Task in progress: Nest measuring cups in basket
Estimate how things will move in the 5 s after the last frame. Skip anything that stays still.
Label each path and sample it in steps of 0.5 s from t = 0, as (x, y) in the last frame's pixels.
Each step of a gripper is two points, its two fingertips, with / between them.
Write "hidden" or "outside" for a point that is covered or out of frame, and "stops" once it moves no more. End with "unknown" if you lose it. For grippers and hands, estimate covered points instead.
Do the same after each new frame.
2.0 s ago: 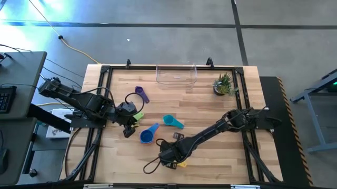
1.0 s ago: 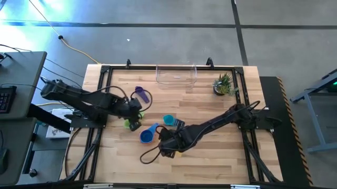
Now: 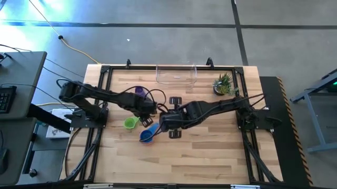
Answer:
yellow measuring cup: hidden hidden hidden hidden hidden (164, 132) (160, 132) (153, 134) (147, 135) (148, 136) (149, 138)
robot's left gripper: (143, 113)/(146, 117) (148, 118)/(151, 121) (152, 122)/(154, 125) (153, 127)/(155, 131) (154, 129)/(155, 133) (146, 120)/(148, 124) (132, 112)/(134, 116) (120, 106)/(123, 109) stops
robot's right gripper: (168, 116)/(168, 116) (168, 113)/(168, 113) (168, 113)/(168, 113) (169, 113)/(169, 113) (168, 117)/(168, 117) (162, 123)/(162, 123) (150, 120)/(150, 120) (142, 126)/(142, 126) (142, 131)/(142, 131) stops

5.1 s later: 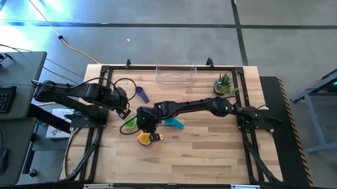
green measuring cup: (133, 121) (133, 121) (133, 121) (133, 121) (133, 121) (133, 121) (133, 121) (135, 121) (138, 120) (144, 125) (146, 130)
robot's left gripper: (121, 105)/(125, 108) (121, 104)/(125, 107) (121, 104)/(125, 107) (120, 107)/(123, 110) (123, 113)/(126, 116) (124, 117)/(127, 119) (125, 118)/(128, 121) (129, 120)/(129, 120) (134, 120)/(134, 120) (140, 123)/(140, 123) (142, 127)/(142, 127)
robot's right gripper: (144, 132)/(144, 132) (144, 133)/(144, 131) (146, 132)/(145, 130) (148, 122)/(148, 120) (151, 112)/(151, 110) (152, 111)/(152, 108) (152, 111)/(152, 108) (153, 109)/(153, 106) (153, 101)/(154, 99) (161, 85)/(164, 84) (164, 84)/(167, 83)

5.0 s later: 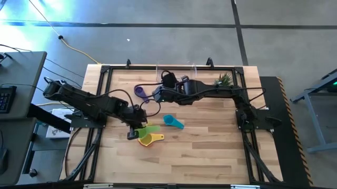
green measuring cup: (146, 130) (148, 137) stops
robot's left gripper: (142, 127)/(142, 127) (144, 133)/(144, 133) (146, 135)/(146, 135) (145, 133)/(145, 134) (145, 133)/(145, 134) (145, 132)/(145, 135) (138, 127)/(138, 130) (134, 117)/(134, 119) (130, 108)/(131, 110) (129, 105)/(130, 107) (129, 103)/(131, 105)
robot's right gripper: (164, 84)/(167, 83) (164, 85)/(166, 84) (164, 87)/(167, 86) (165, 89)/(167, 88) (165, 89)/(167, 88) (165, 89)/(167, 88) (170, 94)/(172, 93) (172, 102)/(174, 101) (169, 113)/(170, 111) (167, 113)/(169, 111) (170, 118)/(172, 114)

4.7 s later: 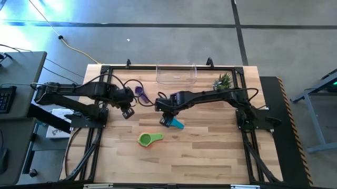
teal measuring cup: (172, 121) (172, 121) (172, 121) (173, 121) (173, 121) (171, 121) (163, 120) (161, 129) (159, 136) (152, 140) (148, 134)
robot's left gripper: (129, 104)/(130, 106) (129, 103)/(131, 105) (129, 103)/(131, 104) (129, 102)/(130, 104) (128, 105)/(129, 107) (128, 105)/(129, 107) (126, 105)/(127, 107) (126, 106)/(127, 108) (126, 111)/(127, 113) (124, 118)/(125, 120) (122, 124)/(123, 125)
robot's right gripper: (167, 116)/(169, 112) (171, 118)/(173, 115) (170, 117)/(172, 113) (169, 117)/(171, 113) (172, 117)/(173, 114) (170, 115)/(170, 115) (161, 114)/(161, 114) (159, 122)/(159, 122) (159, 129)/(159, 129) (150, 134)/(150, 134) (146, 129)/(146, 129)

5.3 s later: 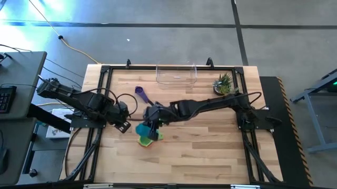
teal measuring cup: (146, 130) (147, 132) (148, 136) stops
robot's left gripper: (121, 124)/(123, 126) (121, 124)/(123, 125) (122, 124)/(123, 125) (122, 123)/(123, 125) (122, 123)/(124, 125) (122, 123)/(123, 125) (122, 123)/(123, 125) (122, 123)/(123, 125) (123, 120)/(125, 122) (125, 112)/(127, 115) (125, 97)/(129, 101)
robot's right gripper: (144, 125)/(144, 125) (143, 125)/(143, 125) (144, 131)/(144, 131) (146, 133)/(146, 133) (146, 133)/(146, 133) (146, 134)/(146, 134) (145, 134)/(145, 133) (145, 135)/(145, 132) (142, 131)/(143, 129) (142, 126)/(143, 124) (144, 116)/(146, 114)

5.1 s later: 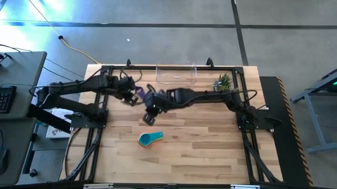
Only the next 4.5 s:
purple measuring cup: (142, 94) (142, 94) (142, 94) (142, 94) (142, 93) (137, 98) (132, 104) (129, 121) (127, 139) (127, 148)
robot's left gripper: (127, 95)/(131, 98) (132, 89)/(136, 91) (134, 89)/(138, 90) (134, 88)/(138, 89) (136, 89)/(137, 89) (133, 90)/(133, 90) (129, 95)/(129, 96) (126, 110)/(126, 111) (124, 129)/(124, 130) (125, 140)/(125, 140)
robot's right gripper: (146, 110)/(147, 108) (155, 92)/(156, 90) (157, 88)/(158, 85) (156, 88)/(157, 85) (156, 87)/(157, 85) (156, 87)/(157, 85) (156, 87)/(157, 85) (157, 90)/(158, 88) (155, 101)/(157, 99) (156, 115)/(157, 113)

